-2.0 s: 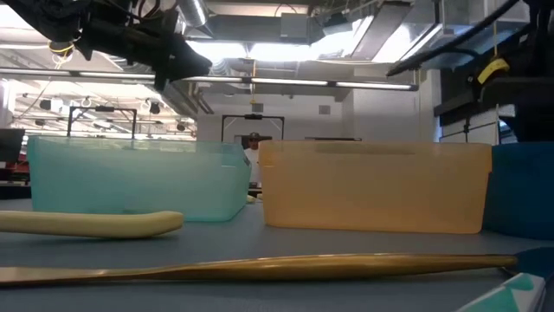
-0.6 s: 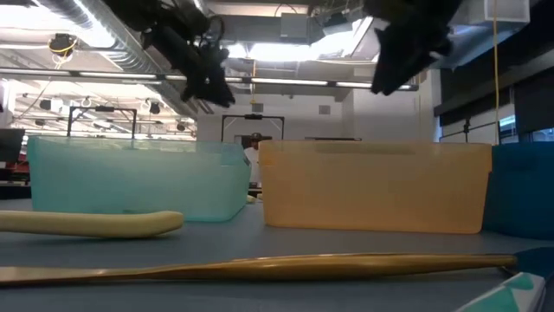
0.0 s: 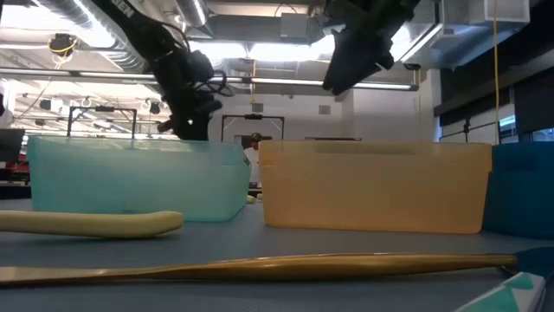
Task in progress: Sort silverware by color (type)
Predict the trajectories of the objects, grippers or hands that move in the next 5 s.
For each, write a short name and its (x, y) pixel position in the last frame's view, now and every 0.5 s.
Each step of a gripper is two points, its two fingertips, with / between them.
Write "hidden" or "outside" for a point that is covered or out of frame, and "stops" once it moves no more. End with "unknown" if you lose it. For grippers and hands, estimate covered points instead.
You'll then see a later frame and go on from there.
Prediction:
robot's left gripper: (201, 152)/(207, 150) (187, 167)/(193, 167) (183, 167)/(189, 167) (183, 167)/(189, 167) (180, 168)/(187, 168) (183, 168)/(190, 168) (172, 169)/(185, 170) (174, 168)/(186, 170) (173, 167)/(186, 169) (168, 189)/(181, 191) (171, 196)/(184, 196)

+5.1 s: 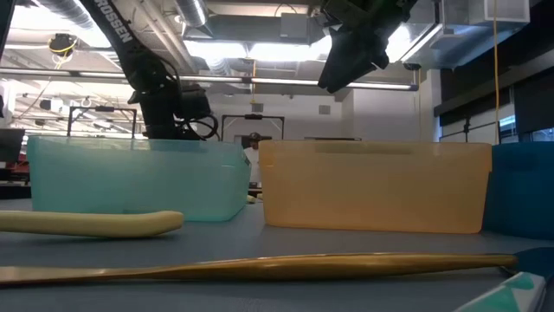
cream-handled knife: hidden hidden hidden hidden hidden (208, 153) (218, 141) (226, 135) (244, 117) (256, 102) (255, 101)
robot's left gripper: (171, 195)/(184, 196) (171, 196)/(183, 196) (174, 196)/(180, 196) (175, 194)/(180, 194) (185, 174)/(189, 174) (212, 148)/(216, 148) (233, 135)/(234, 136) (245, 129)/(245, 131) (268, 104)/(267, 107) (277, 89)/(275, 93) (278, 86)/(275, 90)
robot's right gripper: (321, 87)/(329, 92) (321, 87)/(329, 92) (321, 87)/(329, 92) (321, 87)/(329, 92) (321, 87)/(329, 92) (312, 80)/(321, 86) (299, 72)/(309, 80) (292, 77)/(302, 89) (292, 74)/(303, 90) (292, 57)/(302, 77) (286, 44)/(297, 66)

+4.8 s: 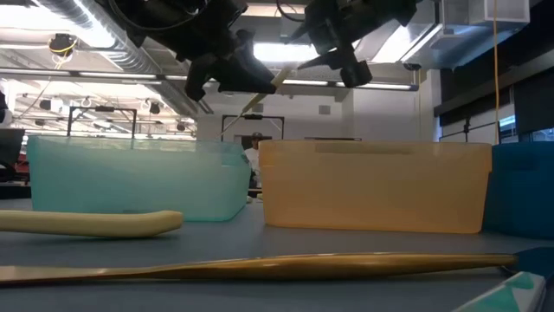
cream-handled knife: (255, 101) (255, 101) (255, 101) (255, 101) (253, 101) (251, 99) (249, 98) (247, 93) (245, 91) (246, 90) (256, 93)
robot's right gripper: (287, 44)/(298, 66) (285, 52)/(297, 73) (276, 67)/(288, 88) (272, 59)/(284, 81) (272, 63)/(284, 82) (276, 73)/(281, 80) (278, 76)/(282, 82) (280, 79)/(281, 81) (280, 79)/(281, 81) (281, 78)/(282, 80) (295, 77)/(296, 78)

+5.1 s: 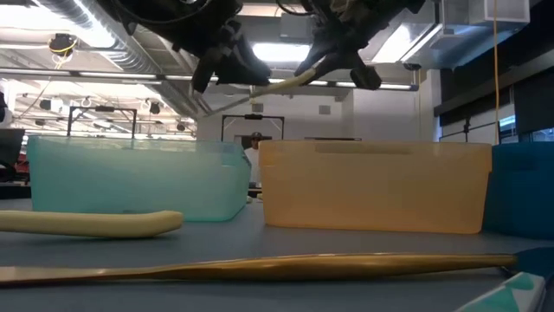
cream-handled knife: (258, 94) (304, 94) (377, 93) (435, 79) (491, 99) (511, 114) hidden hidden hidden hidden hidden
robot's left gripper: (270, 74)/(268, 83) (259, 60)/(258, 67) (237, 84)/(237, 90) (236, 88)/(236, 92) stops
robot's right gripper: (300, 79)/(301, 80) (339, 77)/(340, 78) (411, 69)/(413, 69) (478, 48)/(480, 49) (550, 63)/(552, 63) outside outside outside outside stops

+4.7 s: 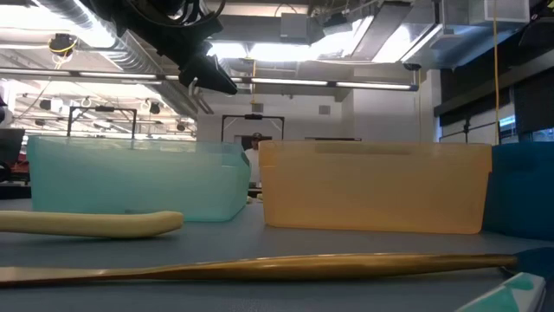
robot's left gripper: (236, 88)/(236, 93) (236, 88)/(236, 93) (236, 88)/(236, 93) (236, 88)/(236, 93) (236, 88)/(236, 93) (236, 88)/(236, 93) (235, 89)/(236, 92) (233, 91)/(236, 92) (223, 92)/(229, 89) (197, 121)/(204, 119) (198, 166)/(205, 163)
robot's right gripper: outside outside outside outside outside outside outside outside (470, 78)/(485, 79) (412, 99)/(422, 98) (345, 118)/(350, 121)

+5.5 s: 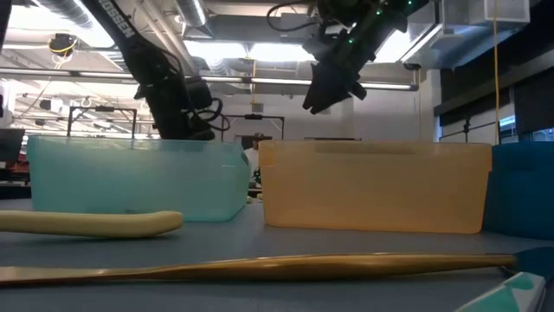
silver metal utensil: hidden hidden hidden hidden hidden hidden hidden (282, 114) (291, 102) (301, 86) (301, 86)
robot's left gripper: (191, 184)/(199, 183) (189, 193)/(196, 192) (189, 198)/(196, 198) (189, 199)/(196, 200) (192, 199)/(194, 199) (194, 198)/(195, 198) (234, 167)/(235, 166) (281, 120)/(282, 119) (300, 90)/(301, 88) (306, 83)/(306, 82) (306, 82)/(307, 80)
robot's right gripper: (305, 108)/(311, 113) (305, 109)/(311, 113) (305, 109)/(311, 113) (305, 109)/(311, 113) (305, 109)/(311, 113) (305, 109)/(311, 113) (298, 102)/(306, 108) (299, 100)/(307, 105) (292, 92)/(301, 98) stops

